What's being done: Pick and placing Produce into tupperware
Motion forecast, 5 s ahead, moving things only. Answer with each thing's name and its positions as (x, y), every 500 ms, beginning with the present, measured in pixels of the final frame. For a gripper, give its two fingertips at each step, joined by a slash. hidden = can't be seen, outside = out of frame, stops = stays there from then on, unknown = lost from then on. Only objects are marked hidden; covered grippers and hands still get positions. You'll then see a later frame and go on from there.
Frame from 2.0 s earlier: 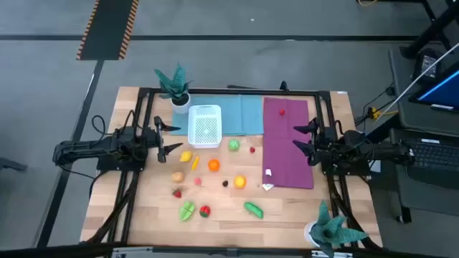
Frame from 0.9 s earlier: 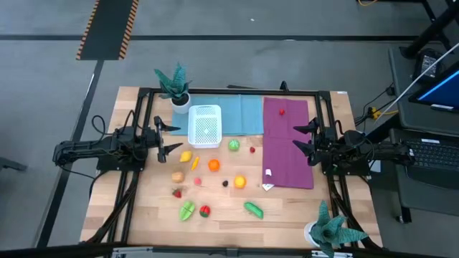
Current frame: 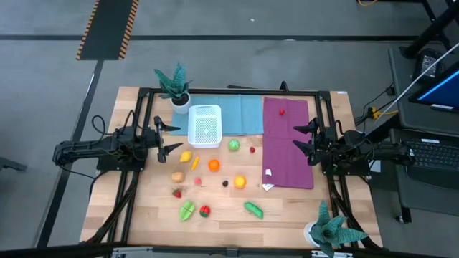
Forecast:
robot's left gripper: (181, 129)/(183, 143) (181, 129)/(183, 143) (181, 129)/(183, 143) (182, 129)/(183, 143) (183, 131)/(185, 144) (188, 128)/(190, 141) (191, 125)/(194, 138) stops
robot's right gripper: (294, 141)/(294, 128) (294, 141)/(294, 128) (294, 141)/(295, 128) (294, 141)/(294, 128) (285, 142)/(288, 129) (277, 131)/(283, 119) (277, 126)/(283, 114) (278, 133)/(284, 122) (281, 128)/(290, 120) (280, 122)/(291, 117) (282, 118)/(292, 113)

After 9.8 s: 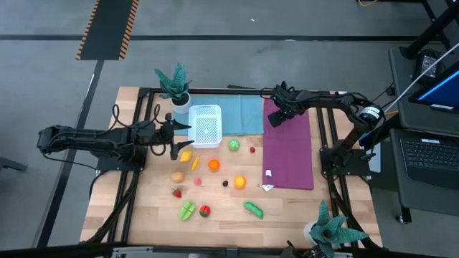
robot's right gripper: (281, 118)/(286, 115) (282, 117)/(285, 116) (282, 117)/(285, 116) (282, 117)/(285, 116) (281, 117)/(285, 115) (283, 118)/(286, 116) (284, 118)/(285, 117) (285, 118)/(285, 117) (285, 114)/(285, 114) (278, 107)/(278, 107) (270, 112)/(270, 112)

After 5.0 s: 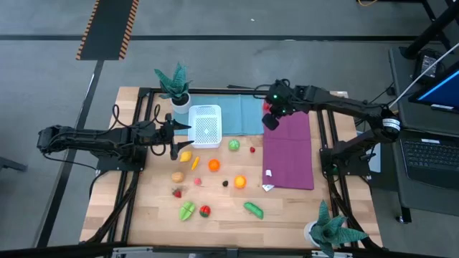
small red toy fruit: (266, 107) (253, 118) (243, 130) (241, 140) (239, 146) (234, 153) (228, 157) (226, 157) stops
robot's left gripper: (192, 128)/(194, 141) (192, 128)/(194, 141) (192, 128)/(194, 141) (194, 137)/(193, 151) (199, 143)/(197, 156) (209, 144)/(207, 158) (224, 145)/(222, 159) (229, 151)/(226, 166) (233, 152)/(229, 167) (232, 154)/(230, 164) (232, 156)/(230, 162)
robot's right gripper: (270, 112)/(270, 112) (254, 122)/(254, 122) (246, 132)/(246, 132) (245, 144)/(245, 144) (242, 148)/(242, 148) (240, 154)/(240, 154) (229, 158)/(229, 158) stops

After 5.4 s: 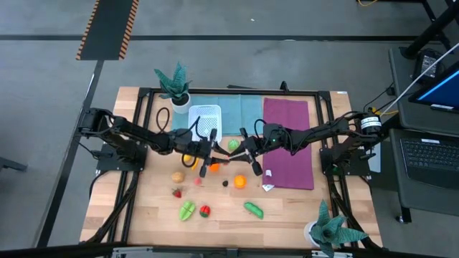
small red toy fruit: (226, 162) (224, 147) (229, 139) stops
robot's left gripper: (232, 156)/(231, 160) (231, 155)/(231, 157) (232, 154)/(230, 158) (232, 152)/(230, 161) (232, 153)/(230, 161) (225, 145)/(224, 151) (211, 137)/(211, 142) (202, 134)/(202, 137) stops
robot's right gripper: (230, 160)/(229, 157) (232, 163)/(229, 155) (232, 163)/(229, 154) (232, 162)/(230, 153) (231, 157)/(230, 148) (231, 153)/(231, 139) (235, 149)/(237, 138) (237, 148)/(239, 136) (237, 146)/(238, 135) (238, 147)/(240, 135) (237, 150)/(238, 139)

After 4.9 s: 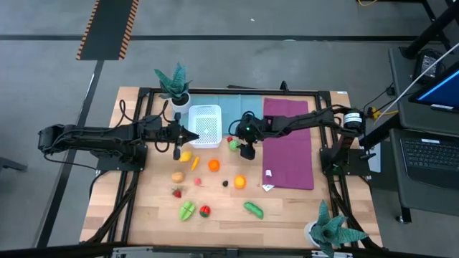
robot's right gripper: (237, 148)/(239, 137) (236, 151)/(237, 141) (236, 151)/(237, 140) (234, 153)/(235, 142) (234, 154)/(234, 141) (233, 154)/(233, 142) (233, 152)/(233, 143) (233, 151)/(234, 142) (231, 145)/(232, 136) (230, 147)/(230, 137) (227, 145)/(227, 135)

